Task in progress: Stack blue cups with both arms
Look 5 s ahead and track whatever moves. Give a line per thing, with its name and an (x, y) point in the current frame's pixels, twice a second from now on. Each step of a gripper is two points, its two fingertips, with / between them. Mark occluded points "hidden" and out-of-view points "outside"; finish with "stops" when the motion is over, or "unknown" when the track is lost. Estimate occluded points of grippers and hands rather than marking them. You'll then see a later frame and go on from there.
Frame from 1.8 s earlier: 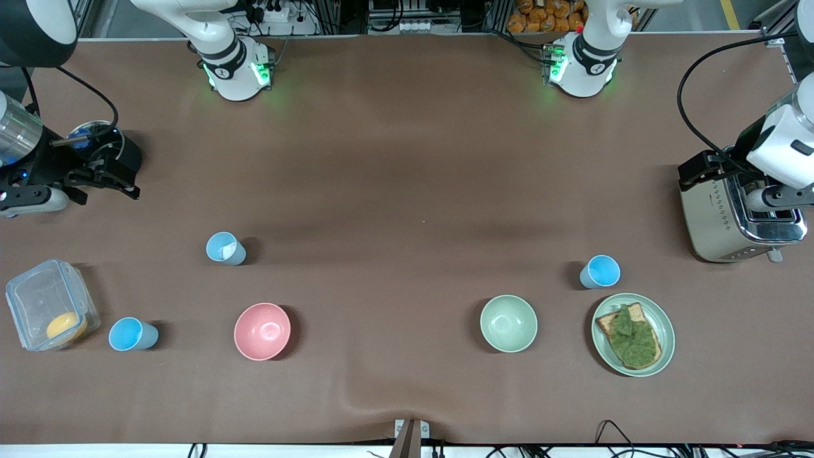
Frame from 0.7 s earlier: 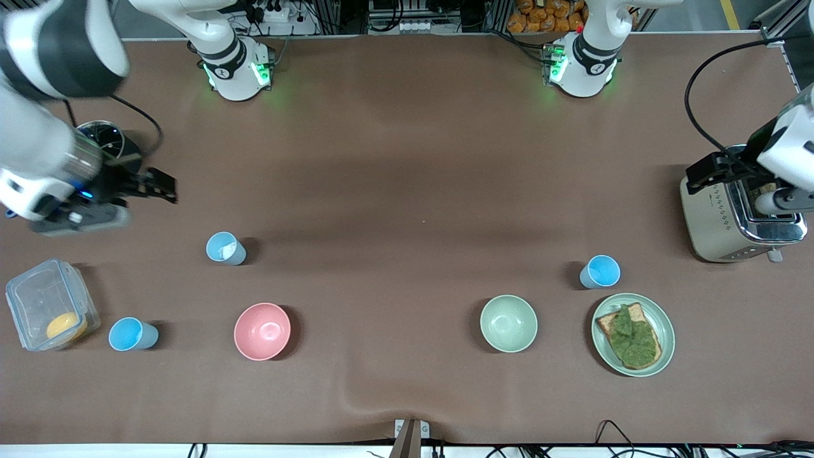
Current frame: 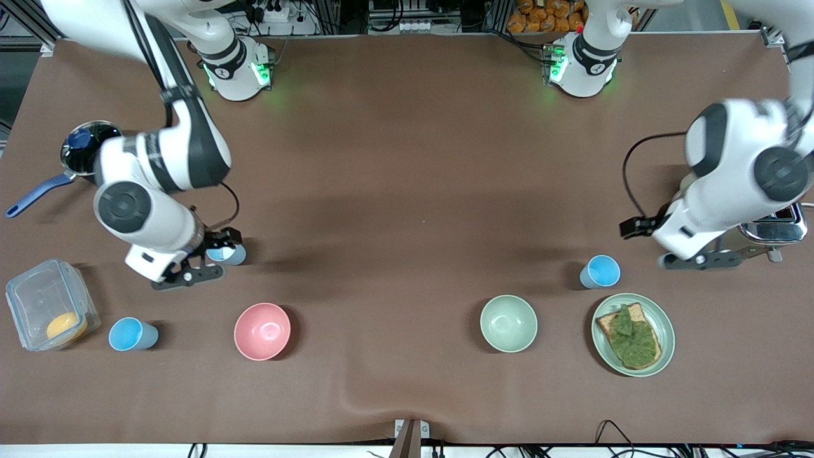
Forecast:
pale blue cup: (225, 248) (225, 248) hidden hidden hidden hidden hidden (384, 219) stops
blue cup: (599, 271) (599, 271) (599, 271) (599, 271) (605, 275) (615, 283) (626, 291) (638, 298) (604, 297) (553, 292) (492, 262)
robot's left gripper: (626, 236)/(668, 234) (618, 260)/(655, 257) (605, 266)/(641, 263) (598, 272)/(624, 270) (609, 275)/(612, 275) (623, 285)/(625, 285) (633, 291)/(634, 290) (648, 300)/(649, 299) (626, 301)/(627, 300) (563, 294)/(564, 293) (479, 256)/(480, 255)
robot's right gripper: (191, 254)/(231, 245) (210, 262)/(247, 255) (217, 249)/(252, 244) (235, 248)/(246, 246) (246, 249)/(247, 249) (328, 219)/(329, 219) (384, 207)/(385, 207) (396, 215)/(397, 215) (390, 216)/(402, 217) (350, 217)/(387, 225) (224, 246)/(268, 246)

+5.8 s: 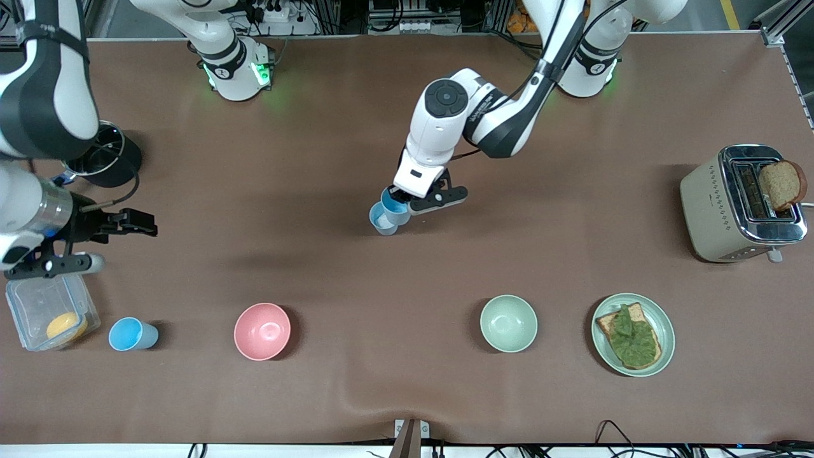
robot's left gripper: (408, 204)/(410, 204) (401, 204)/(403, 204) (393, 205)/(399, 204) (379, 208)/(409, 201) (413, 240)/(449, 228) (523, 249)/(561, 233) (643, 243)/(683, 225) (681, 204)/(723, 189) (717, 175)/(768, 170) (705, 161)/(761, 160) (691, 157)/(748, 158)
robot's right gripper: (109, 238)/(154, 232) (106, 225)/(151, 218) (83, 208)/(131, 202) stops

